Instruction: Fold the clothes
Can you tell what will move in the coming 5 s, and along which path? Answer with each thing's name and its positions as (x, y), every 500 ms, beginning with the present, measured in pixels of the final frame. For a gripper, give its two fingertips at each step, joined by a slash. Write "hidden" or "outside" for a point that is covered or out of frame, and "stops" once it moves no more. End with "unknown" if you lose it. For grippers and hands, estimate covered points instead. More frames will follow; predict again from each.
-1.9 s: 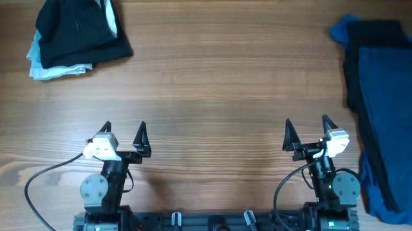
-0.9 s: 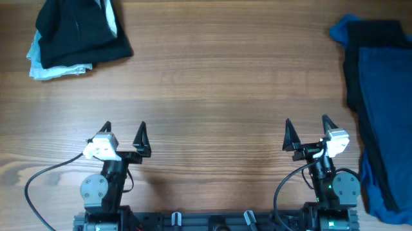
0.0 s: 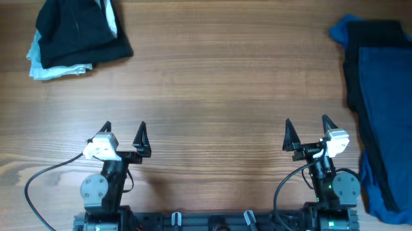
robot's right gripper: (289, 121)/(322, 116) (289, 120)/(323, 116) (291, 119)/(294, 122) (286, 121)/(304, 109) (311, 52)/(343, 65) (364, 51)/(396, 67) (371, 60)/(401, 82) (370, 57)/(401, 78) (356, 67)/(385, 76) (360, 48)/(391, 55) (358, 57)/(388, 65)

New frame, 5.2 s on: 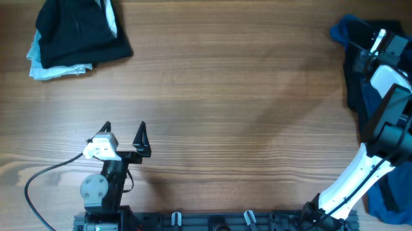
dark blue shorts: (391, 121) (390, 117) (372, 105) (301, 91) (234, 89) (226, 94) (218, 99) stops
robot's left gripper: (108, 122)/(141, 122) (108, 122)/(141, 122) (108, 122)/(141, 122) (108, 122)/(141, 122) (108, 122)/(141, 122) (108, 122)/(141, 122) (108, 122)/(141, 122) (108, 122)/(141, 122) (108, 122)/(141, 122) (108, 122)/(141, 122) (120, 116)/(152, 124)
robot's right gripper: (365, 59)/(380, 63) (377, 53)/(378, 53) (345, 22)/(345, 22) (214, 44)/(214, 44) (145, 107)/(147, 106) (147, 125)/(159, 121) (206, 73)/(237, 71) (298, 71)/(322, 76) (286, 83)/(305, 88) (288, 61)/(310, 69) (260, 87)/(289, 85)

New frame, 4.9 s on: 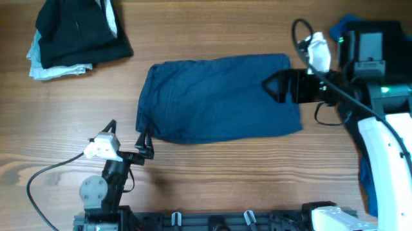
dark blue shorts: (218, 99) (218, 99) (218, 99) (218, 99) (215, 99) (200, 99) (184, 99) (187, 99) (201, 98) (207, 98) (207, 99)
robot's left gripper: (112, 121)/(145, 123) (131, 111)/(161, 121) (124, 94)/(154, 92) (135, 102)/(156, 102) (152, 104)/(161, 103) (145, 109)/(145, 109) (110, 91)/(110, 91) (165, 76)/(165, 76) (210, 77)/(210, 77) (219, 80)/(219, 80) (218, 89)/(238, 88)
robot's right gripper: (264, 83)/(293, 82) (259, 87)/(289, 84) (260, 88)/(290, 85) (260, 87)/(290, 85) (261, 87)/(290, 85) (264, 91)/(295, 88) (265, 88)/(297, 84) (258, 78)/(287, 79) (262, 71)/(292, 75) stops

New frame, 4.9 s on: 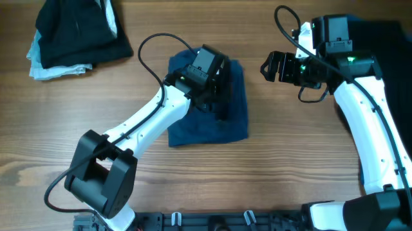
dark blue shorts: (207, 99) (208, 100) (209, 100) (209, 100) (210, 100) (218, 93) (220, 92) (220, 92) (234, 94) (244, 92) (211, 65)
robot's left gripper: (224, 89)/(232, 88) (209, 91)/(238, 88) (156, 104)/(182, 94) (173, 100)/(173, 100) (191, 112)/(191, 112) (185, 111)/(185, 111) (171, 77)/(199, 75) (179, 82)/(202, 81) (204, 95)/(224, 95) (220, 103)/(220, 103) (189, 63)/(189, 63)
robot's right gripper: (262, 69)/(293, 75) (263, 70)/(293, 75) (258, 58)/(259, 58) (211, 73)/(211, 73) (217, 73)/(217, 73) (237, 68)/(242, 68) (233, 66)/(264, 65) (229, 89)/(259, 86) (227, 92)/(256, 89) (228, 93)/(256, 90) (229, 97)/(257, 93)

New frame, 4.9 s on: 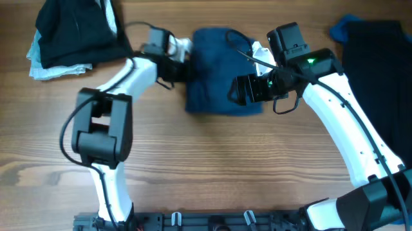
dark blue shorts: (223, 73) (161, 36) (132, 35) (103, 35) (86, 39) (80, 41) (82, 42) (81, 43) stops
robot's left gripper: (199, 75)/(199, 75) (141, 39)/(141, 39) (111, 17)/(111, 17) (76, 12)/(78, 12) (47, 20)/(47, 20) (27, 44)/(35, 39) (22, 19)/(22, 19) (96, 15)/(96, 15) (71, 24)/(71, 24) (62, 18)/(62, 18) (58, 25)/(58, 25)
robot's right gripper: (229, 97)/(257, 93) (230, 101)/(259, 97) (230, 102)/(259, 99) (231, 104)/(260, 102) (231, 104)/(260, 102) (231, 105)/(260, 103) (231, 105)/(261, 104) (231, 106)/(261, 104) (233, 106)/(263, 105) (235, 105)/(265, 104) (235, 104)/(266, 103)

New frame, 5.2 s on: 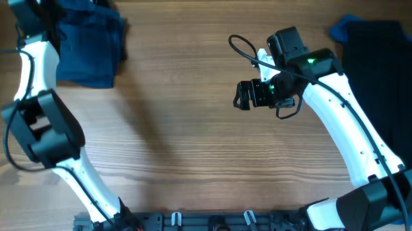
robot's left gripper: (46, 1)/outside outside (45, 18)/(60, 8) (53, 31)/(58, 28) (51, 55)/(51, 54) (55, 5)/(55, 5) (89, 17)/(90, 16) outside (49, 8)/(55, 4) outside outside
robot's right gripper: (235, 104)/(266, 103) (236, 105)/(266, 103) (236, 106)/(266, 104) (237, 110)/(268, 108) (237, 110)/(268, 108) (236, 107)/(267, 105) (237, 109)/(268, 107) (238, 108)/(268, 106) (237, 104)/(267, 101) (238, 103)/(269, 101) (248, 91)/(282, 89)

